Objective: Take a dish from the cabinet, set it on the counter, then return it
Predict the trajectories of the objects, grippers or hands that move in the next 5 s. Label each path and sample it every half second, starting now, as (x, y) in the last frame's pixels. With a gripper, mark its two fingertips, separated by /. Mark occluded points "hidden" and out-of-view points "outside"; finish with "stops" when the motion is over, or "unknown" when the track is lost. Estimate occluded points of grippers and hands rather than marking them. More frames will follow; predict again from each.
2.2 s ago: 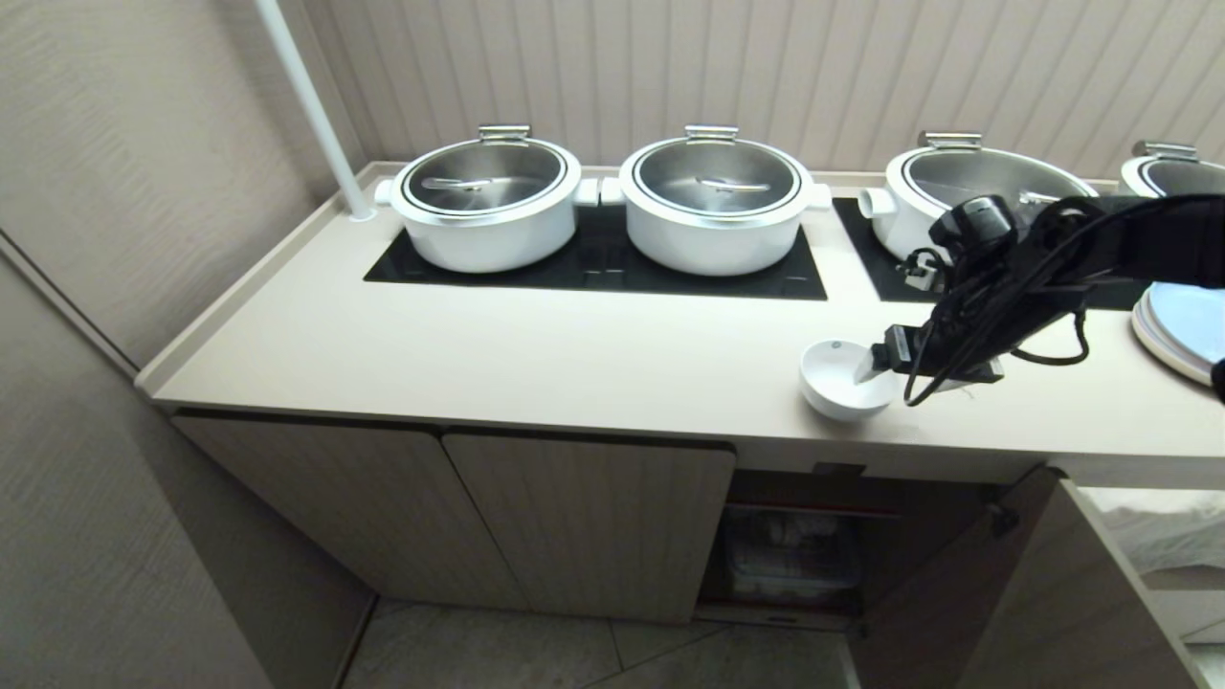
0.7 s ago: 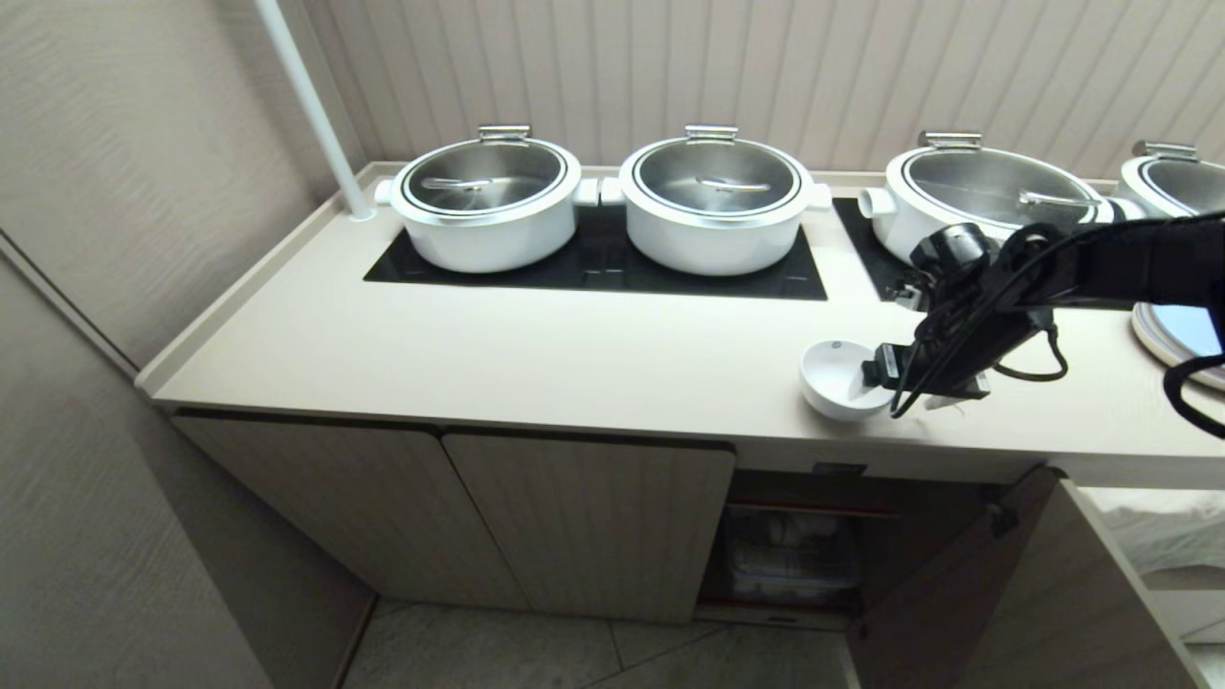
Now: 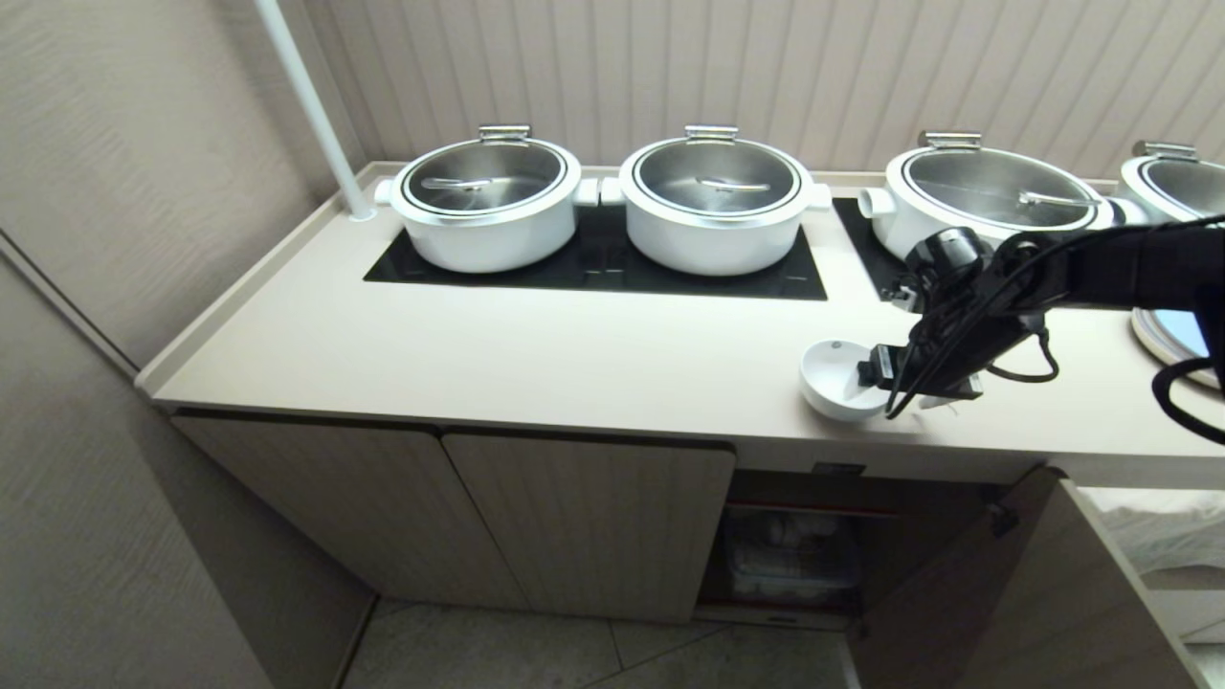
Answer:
white bowl: (848, 381) (848, 381) (847, 380) (843, 374) (846, 370) (853, 369) (871, 371) (898, 412) (929, 461) (979, 540) (1013, 594)
robot's right gripper: (848, 397)/(926, 403) (845, 397)/(922, 403) (864, 391)/(899, 394) (873, 380)/(880, 380) (876, 379)/(883, 381) (886, 379)/(894, 381) (906, 382)/(914, 385) (936, 422)/(945, 424) (964, 473)/(973, 476) (1016, 553)/(1026, 555) (1059, 632)/(1069, 633)

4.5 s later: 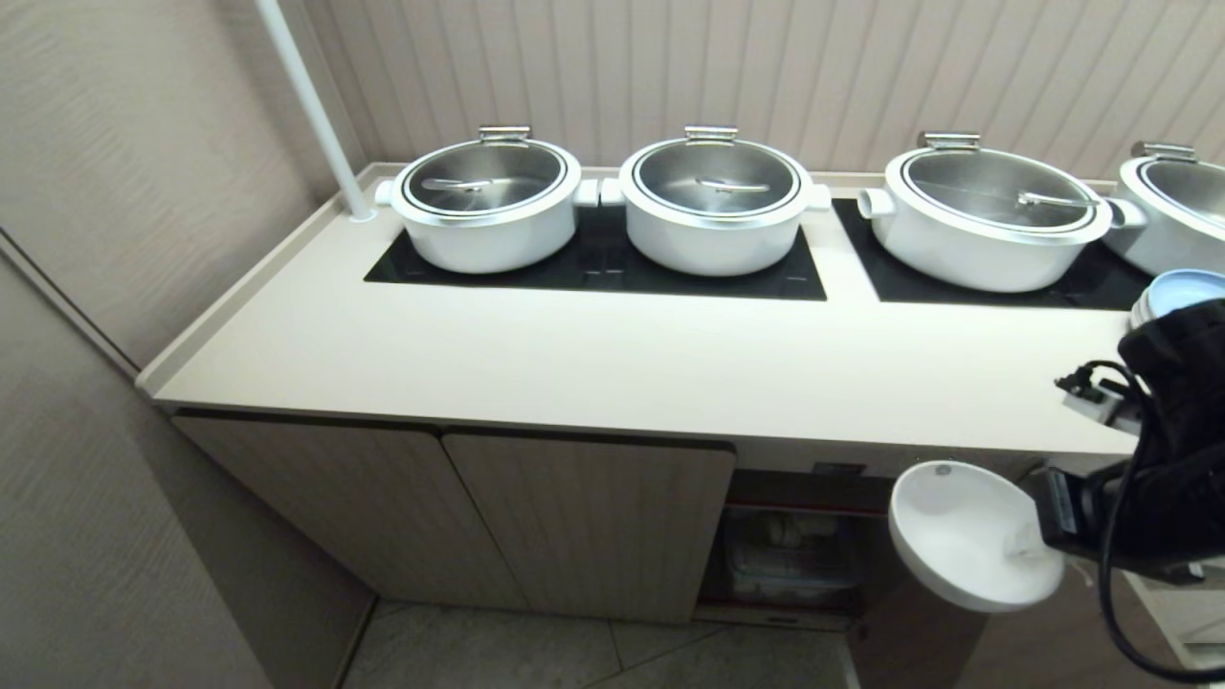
white bowl: (976, 536) (1010, 591) (1044, 645) (1053, 668) (1055, 683) (1049, 685) stops
robot's right gripper: (1012, 546)/(1023, 549) (1056, 627)/(1066, 628) (1084, 658)/(1094, 659) (1097, 686)/(1107, 685) outside outside outside outside outside stops

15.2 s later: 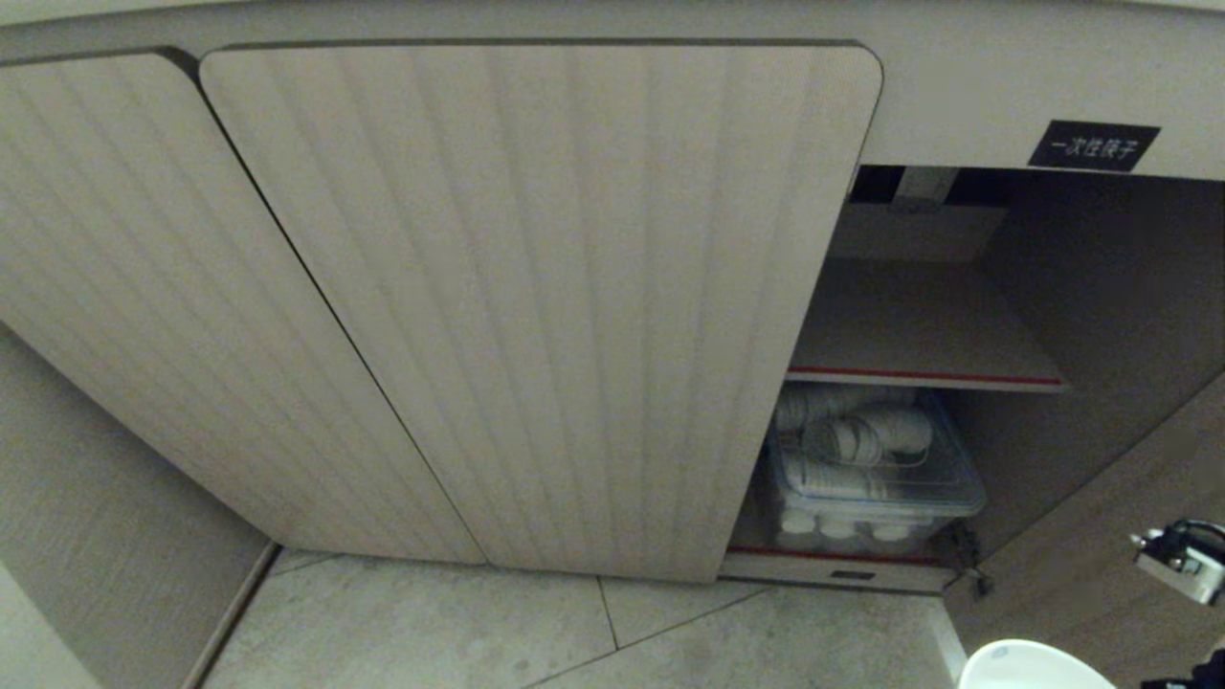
white bowl: (1043, 687) (1043, 686) (1043, 666) (1035, 616) (1010, 564) (985, 513) (960, 476) (953, 447) (948, 420) (944, 392) (944, 378)
robot's right gripper: outside outside outside (1070, 613)/(1081, 616) (1049, 580)/(1061, 587) (1026, 542)/(1037, 549) (994, 505)/(1004, 512) (988, 479)/(998, 485) (971, 447)/(979, 454) (974, 426)/(982, 433) (978, 411)/(985, 418)

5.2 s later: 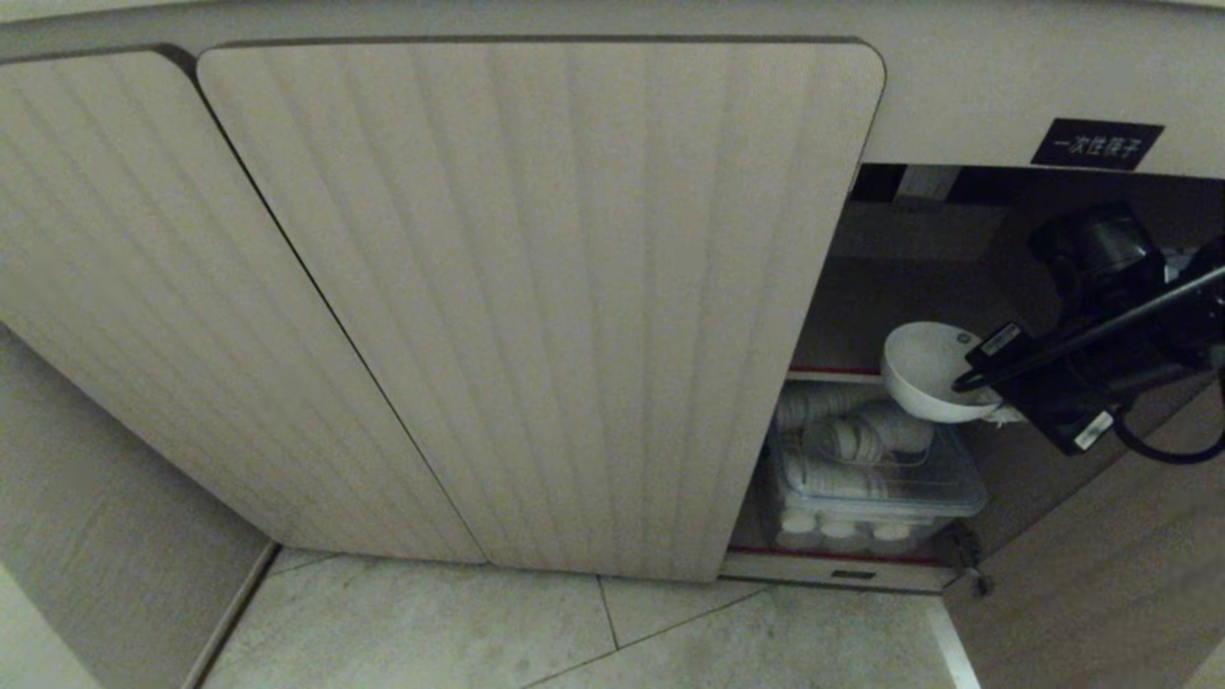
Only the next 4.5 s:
white bowl: (944, 373) (938, 369) (934, 363) (931, 346) (928, 343) (924, 345) (920, 338) stops
robot's right gripper: (977, 406)/(985, 413) (974, 406)/(981, 413) (964, 397)/(971, 404) (961, 379)/(968, 386) (959, 374)/(965, 381) (954, 376)/(960, 383) (951, 367)/(958, 373) stops

